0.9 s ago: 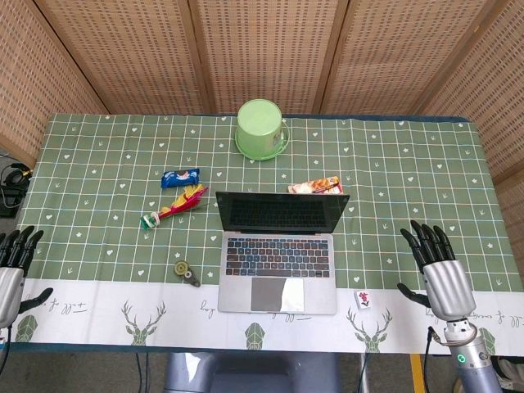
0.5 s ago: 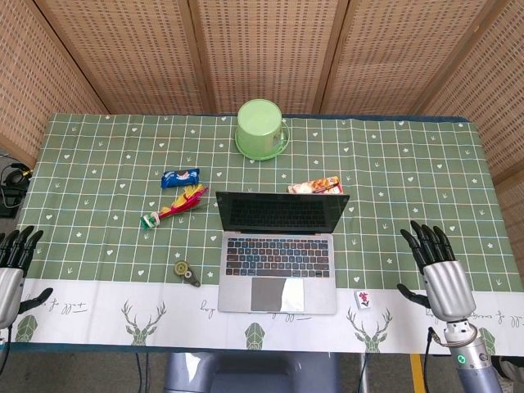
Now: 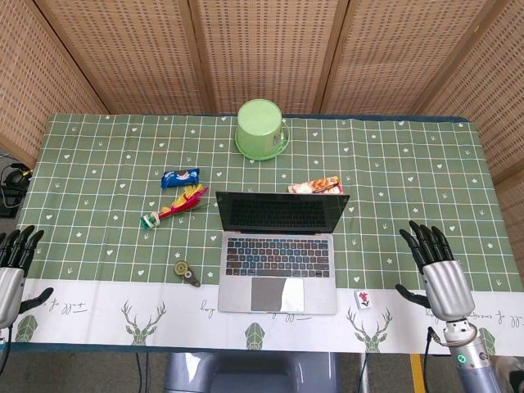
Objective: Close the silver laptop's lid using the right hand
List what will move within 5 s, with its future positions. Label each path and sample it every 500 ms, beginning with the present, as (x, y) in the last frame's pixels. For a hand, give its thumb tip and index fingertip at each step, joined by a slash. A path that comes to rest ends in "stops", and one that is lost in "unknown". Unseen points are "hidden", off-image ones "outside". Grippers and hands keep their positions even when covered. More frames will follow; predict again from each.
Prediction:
silver laptop: (279, 251) (279, 251) (279, 251) (279, 251) (278, 251) (276, 257) (273, 265) (269, 278) stops
right robot hand: (396, 286)/(400, 230) (386, 261)/(394, 207) (367, 229)/(373, 184) (343, 214)/(345, 176) (333, 217)/(332, 182) (328, 221)/(326, 186) (325, 226)/(319, 192) (317, 239)/(309, 209) (307, 257)/(297, 231) (299, 280)/(289, 255) (294, 294)/(283, 270)

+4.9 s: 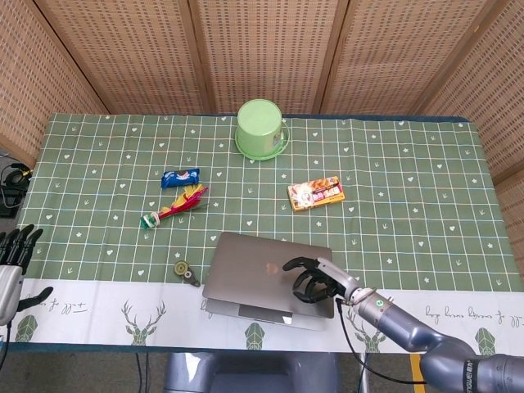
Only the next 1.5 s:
right robot hand: (295, 292)/(284, 268) (289, 301)/(279, 278) (292, 300)/(283, 278) (296, 297)/(287, 272)

